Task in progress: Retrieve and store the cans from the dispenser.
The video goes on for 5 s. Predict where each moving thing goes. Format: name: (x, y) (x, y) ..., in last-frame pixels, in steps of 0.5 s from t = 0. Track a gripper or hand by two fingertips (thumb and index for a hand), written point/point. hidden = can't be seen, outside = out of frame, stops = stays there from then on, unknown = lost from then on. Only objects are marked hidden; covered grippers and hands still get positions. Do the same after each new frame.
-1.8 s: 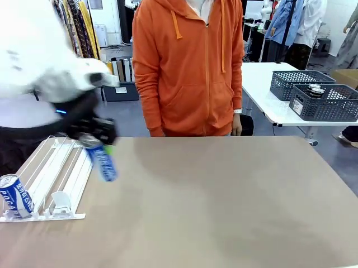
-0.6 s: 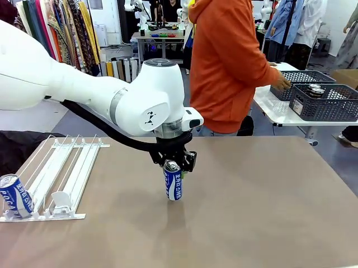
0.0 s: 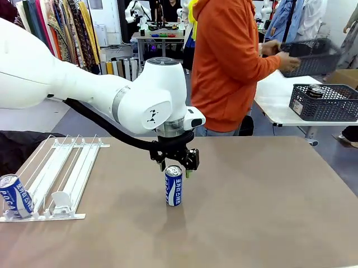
blue and white Pocari Sweat can: (173, 185) (173, 185) (173, 185) (173, 185) (173, 185) (173, 185) (173, 185) (173, 185) (173, 185) (215, 157) (268, 147)
dark gray perforated plastic basket: (309, 58) (333, 69) (308, 125) (291, 174) stops
human hand on the left: (294, 57)/(300, 63) (309, 61)/(317, 68) (274, 99)/(276, 110) (247, 131)/(244, 146) (210, 122)/(212, 132) (162, 143)/(158, 151) (163, 143)/(159, 151) (175, 137)/(171, 145) (192, 137)/(182, 150) (223, 131)/(215, 146) (271, 131)/(277, 143)
human hand on the right: (278, 44)/(282, 48) (307, 49)/(315, 50) (292, 92)/(299, 96) (283, 128)/(289, 137) (243, 125)/(239, 128) (228, 135)/(232, 140) (230, 136)/(233, 142) (232, 136)/(235, 142) (241, 136)/(243, 142) (249, 137)/(251, 143) outside
robot's left gripper: (187, 177)/(166, 170) (182, 151)/(155, 144) (71, 106)/(48, 113) outside outside outside outside outside outside (18, 177)/outside (23, 186)/outside

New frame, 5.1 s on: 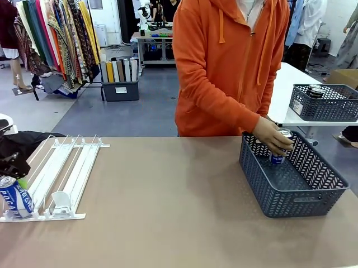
blue and white Pocari Sweat can: (16, 197) (16, 197) (16, 198) (16, 198) (4, 168) (1, 158) (16, 157) (92, 162) (152, 185) (163, 188) (164, 187)
human hand on the left: (282, 132)/(294, 143) (241, 125)/(245, 133) (200, 124)/(196, 129) (168, 137)/(164, 145) (158, 141)/(154, 149) (156, 143)/(152, 150) (156, 143)/(153, 151) (161, 143)/(157, 151) outside outside outside
human hand on the right: outside outside (241, 138)/(244, 145) (228, 135)/(231, 142) (223, 135)/(226, 141) (223, 136)/(226, 142) (225, 136)/(228, 143) (229, 137)/(232, 143) (241, 139)/(244, 145) (250, 141)/(252, 148) (248, 141)/(250, 147)
robot's left gripper: (24, 188)/outside (25, 192)/outside (21, 193)/outside (20, 194)/(0, 197) (6, 169)/outside outside outside (94, 155)/(76, 155) (165, 190)/(150, 187) (170, 188)/(154, 185) (173, 187)/(153, 183)

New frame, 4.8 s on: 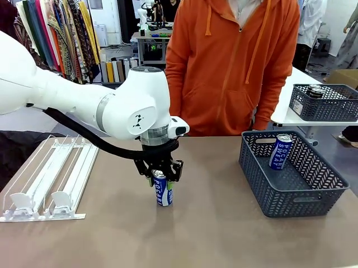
blue and white Pocari Sweat can: (163, 188) (164, 186) (187, 176) (224, 160) (261, 143) (257, 152) (257, 152) (257, 152) (257, 152) (257, 152) (255, 150)
human hand on the left: outside (186, 132)/(181, 137) (204, 131)/(201, 137) (236, 130)/(235, 138) (267, 128)/(270, 138) (260, 132)/(258, 141) (175, 133)/(170, 139) (156, 143)/(152, 151) (158, 142)/(154, 150) (184, 133)/(181, 142) (236, 123)/(237, 139)
human hand on the right: (252, 142)/(254, 148) (242, 140)/(244, 146) outside outside outside outside (228, 138)/(230, 144) (223, 138)/(227, 144) (225, 136)/(229, 142) (241, 131)/(247, 137) (284, 124)/(297, 132)
robot's left gripper: (170, 189)/(154, 185) (176, 176)/(150, 171) (118, 144)/(90, 143) (21, 129)/(7, 143) (6, 134)/outside (5, 131)/outside stops

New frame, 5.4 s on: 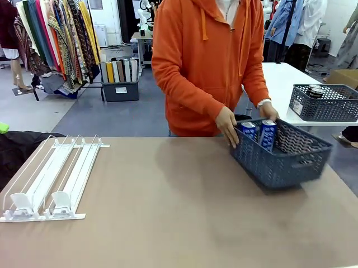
blue and white Pocari Sweat can: (267, 138) (270, 94) (272, 74) hidden (284, 85) stops
blue and white Pocari Sweat can: (247, 140) (260, 98) (270, 77) hidden (288, 89) stops
dark gray perforated plastic basket: (280, 154) (296, 105) (296, 77) (286, 83) (299, 86) (304, 87) stops
human hand on the left: (236, 123)/(238, 142) (261, 93)/(266, 104) (278, 72)/(284, 80) (281, 79)/(284, 85) (284, 84)/(286, 90) (243, 108)/(242, 115) (185, 140)/(181, 148) (170, 142)/(165, 149) (154, 143)/(150, 151) (156, 144)/(152, 152) (164, 144)/(161, 152)
human hand on the right: (268, 117)/(274, 122) (270, 76)/(277, 80) (264, 59)/(270, 61) outside (274, 75)/(278, 68) (260, 100)/(264, 98) (239, 133)/(243, 138) (231, 135)/(235, 141) (223, 138)/(226, 144) (225, 135)/(229, 141) (227, 133)/(232, 137)

